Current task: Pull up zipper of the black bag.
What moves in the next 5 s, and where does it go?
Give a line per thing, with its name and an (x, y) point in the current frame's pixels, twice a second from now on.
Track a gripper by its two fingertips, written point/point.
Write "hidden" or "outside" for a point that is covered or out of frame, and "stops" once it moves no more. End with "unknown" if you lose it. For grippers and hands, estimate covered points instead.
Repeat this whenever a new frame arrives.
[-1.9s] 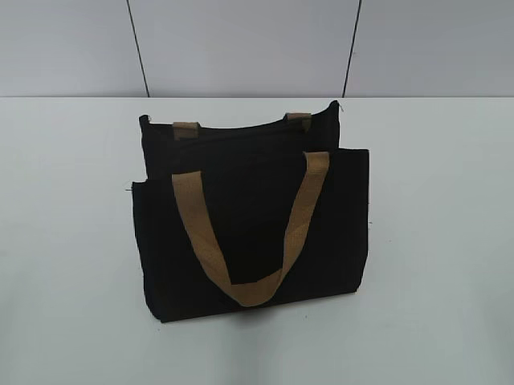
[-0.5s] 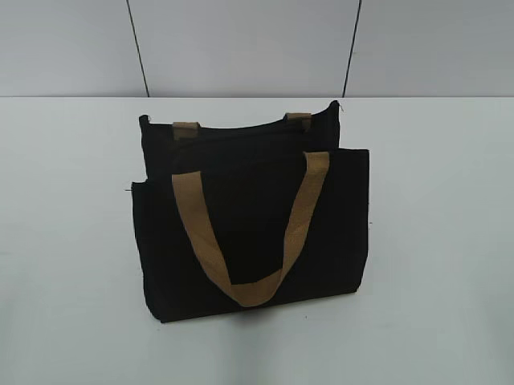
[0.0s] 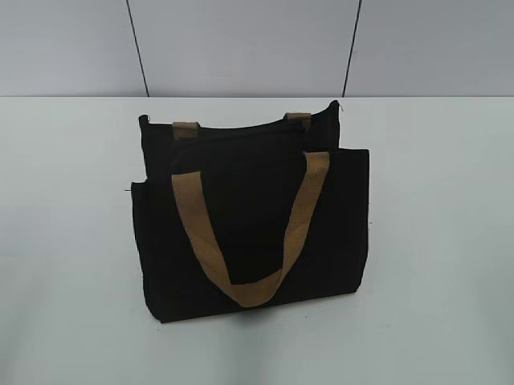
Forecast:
robot's left gripper: outside (25, 192)/(48, 221) (112, 201)/(123, 232) (148, 207)/(158, 236) (157, 211)/(167, 238) (169, 224)/(178, 251) (168, 223)/(169, 225) (132, 169)/(133, 171) (122, 157)/(123, 159) stops
robot's right gripper: outside outside outside outside outside outside outside (508, 30)/outside (265, 68)/(293, 55) (140, 153)/(167, 132) (139, 172)/(163, 157)

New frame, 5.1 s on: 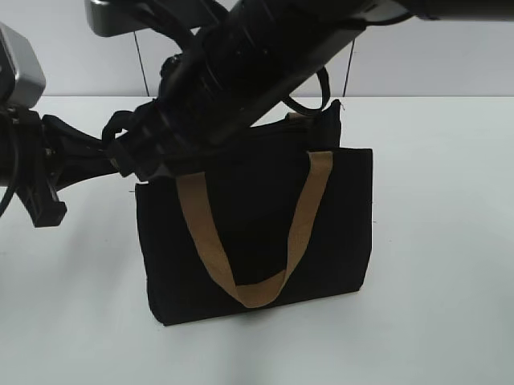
robot's left gripper: (122, 157)/(123, 159) (122, 157)/(123, 159) (123, 157)/(124, 159) (123, 157)/(124, 159) (116, 144)/(117, 146) (103, 125)/(104, 127) (97, 125)/(98, 127) (83, 86)/(84, 87) stops
robot's right gripper: (138, 172)/(162, 157) (132, 174)/(156, 160) (132, 162)/(150, 154) (147, 162)/(147, 162) (145, 170)/(160, 163) (172, 157)/(195, 143) (173, 153)/(195, 140) (170, 147)/(190, 131) (134, 151)/(158, 124) (138, 161)/(159, 133) (148, 156)/(154, 149)

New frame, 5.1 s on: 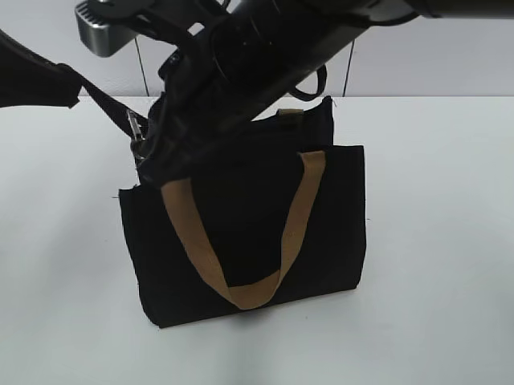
robot's left gripper: (79, 89)/(80, 90) (73, 101)/(74, 103) (68, 155)/(69, 157) (75, 175)/(76, 177) (61, 188)/(62, 189) (60, 189)/(61, 191) (63, 188)/(64, 190) (45, 169)/(73, 187) outside outside outside
robot's right gripper: (150, 156)/(154, 152) (155, 161)/(155, 161) (157, 163)/(157, 163) (218, 143)/(218, 143) (264, 124)/(264, 124) (349, 124)/(349, 124) (357, 124)/(359, 123) (378, 97)/(404, 83) (469, 101)/(503, 93) outside outside

